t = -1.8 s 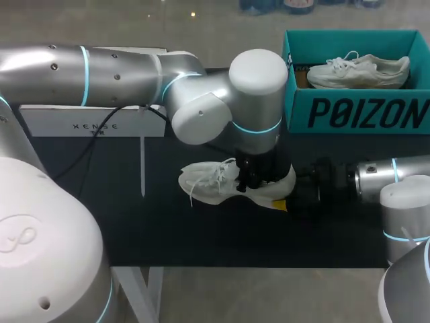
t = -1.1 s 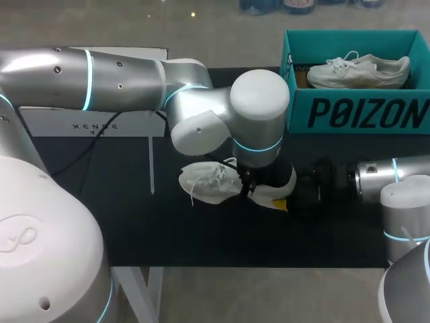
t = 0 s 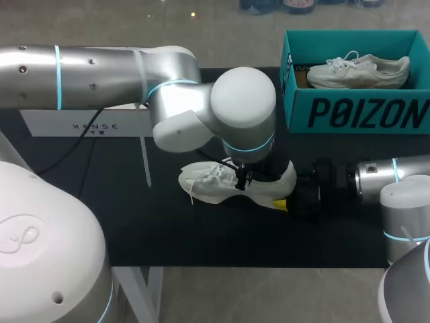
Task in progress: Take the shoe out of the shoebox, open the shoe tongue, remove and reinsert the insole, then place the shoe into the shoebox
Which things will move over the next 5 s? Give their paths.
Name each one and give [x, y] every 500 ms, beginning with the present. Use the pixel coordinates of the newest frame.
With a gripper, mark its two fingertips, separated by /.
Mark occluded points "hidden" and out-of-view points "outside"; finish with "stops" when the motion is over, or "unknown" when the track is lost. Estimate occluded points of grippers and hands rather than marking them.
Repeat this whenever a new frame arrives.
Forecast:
robot's left gripper: [252, 172]/[252, 172] [250, 169]/[250, 169] [250, 171]/[250, 171] [258, 180]/[257, 182] [258, 178]/[255, 187] [256, 184]/[253, 192] [254, 190]/[253, 192] [253, 188]/[253, 189] [252, 181]/[252, 182] [250, 173]/[250, 173] [248, 167]/[248, 167]

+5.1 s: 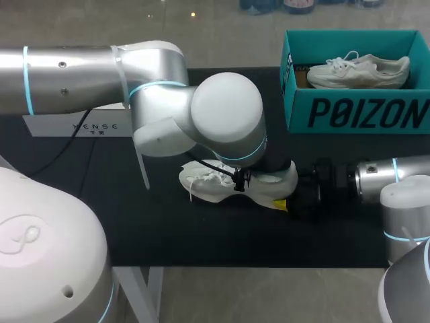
blue insole: hidden hidden [265, 178] [266, 179] [268, 179] [274, 173] [281, 162] [277, 136] [270, 125] [262, 112] [251, 89]
robot's left gripper: [248, 166]/[248, 167] [256, 172]/[256, 172] [270, 173]/[270, 173] [271, 169]/[269, 178] [268, 169]/[267, 176] [272, 172]/[271, 174] [286, 157]/[286, 158] [282, 123]/[282, 124] [265, 121]/[264, 123] [263, 118]/[263, 120] [236, 73]/[235, 74]

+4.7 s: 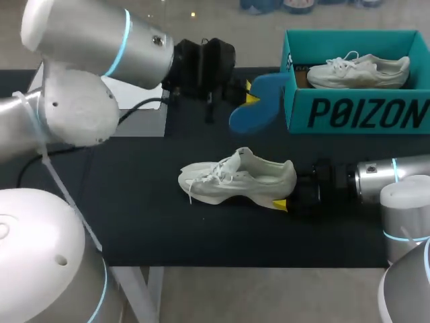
blue insole: [259, 104] [245, 80] [240, 58] [243, 45] [242, 39] stops
robot's left gripper: [257, 101]/[257, 102] [229, 67]/[228, 68] [230, 50]/[230, 51] [234, 29]/[234, 29] [235, 16]/[234, 17] stops
robot's right gripper: [274, 204]/[276, 181] [274, 204]/[276, 181] [274, 204]/[276, 181] [274, 204]/[276, 181] [274, 204]/[276, 181] [274, 204]/[276, 181] [274, 205]/[277, 180] [291, 199]/[295, 173] [309, 180]/[313, 153] [316, 162]/[319, 134] [319, 154]/[320, 126]

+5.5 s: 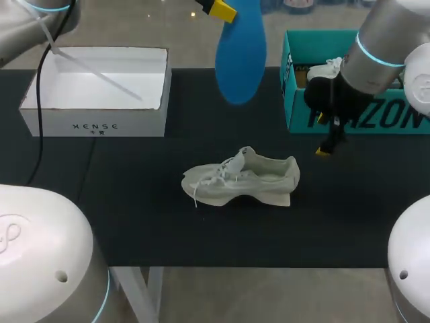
white sneaker: [243, 181] [243, 181] [243, 181] [243, 181] [243, 181] [243, 181] [243, 181] [243, 181] [244, 177] [262, 166] [272, 160]
blue insole: [241, 38] [241, 36] [238, 34] [235, 31] stops
robot's left gripper: [234, 18]/[233, 18] [234, 15]/[233, 15] [227, 5]/[227, 5] stops
robot's right gripper: [321, 154]/[322, 126] [319, 153]/[321, 126] [319, 153]/[321, 126] [319, 153]/[321, 126] [298, 151]/[300, 124] [280, 163]/[282, 137] [275, 173]/[276, 149] [271, 174]/[271, 163] [268, 165]/[268, 163] [287, 146]/[287, 145] [300, 140]/[300, 139]

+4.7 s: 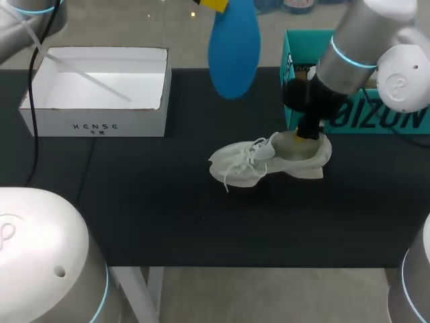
white sneaker: [271, 160] [273, 160] [279, 159] [286, 151] [291, 152] [294, 163] [286, 176] [283, 176] stops
robot's right gripper: [296, 141]/[296, 140] [300, 140]/[300, 139] [304, 144]/[304, 143] [314, 151]/[315, 150] [316, 156]/[317, 156] [315, 175]/[316, 175] [307, 186]/[308, 186] [296, 185]/[303, 187] [305, 148]/[331, 155] [322, 120]/[345, 130] [322, 121]/[346, 131]

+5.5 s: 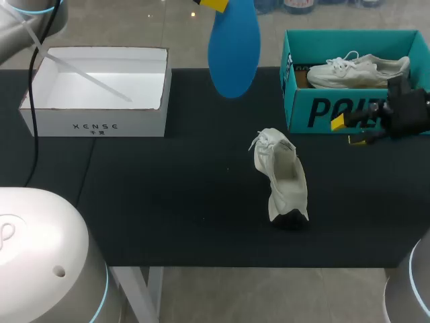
blue insole: [234, 30] [234, 30] [234, 30] [234, 30] [234, 30] [234, 30] [234, 30] [234, 35] [227, 51] [216, 80] [214, 96]
robot's left gripper: [225, 7]/[225, 7] [225, 7]/[225, 7] [225, 7]/[225, 7] [225, 7]/[225, 7] [225, 7]/[225, 7] [225, 7]/[225, 7] [225, 7]/[225, 7] [225, 7]/[225, 7] [216, 38]/[215, 38] [212, 84]/[211, 86] [202, 100]/[201, 102]
robot's right gripper: [331, 127]/[347, 140] [354, 119]/[355, 138] [325, 96]/[315, 126] [294, 86]/[286, 120] [266, 84]/[264, 121] stops

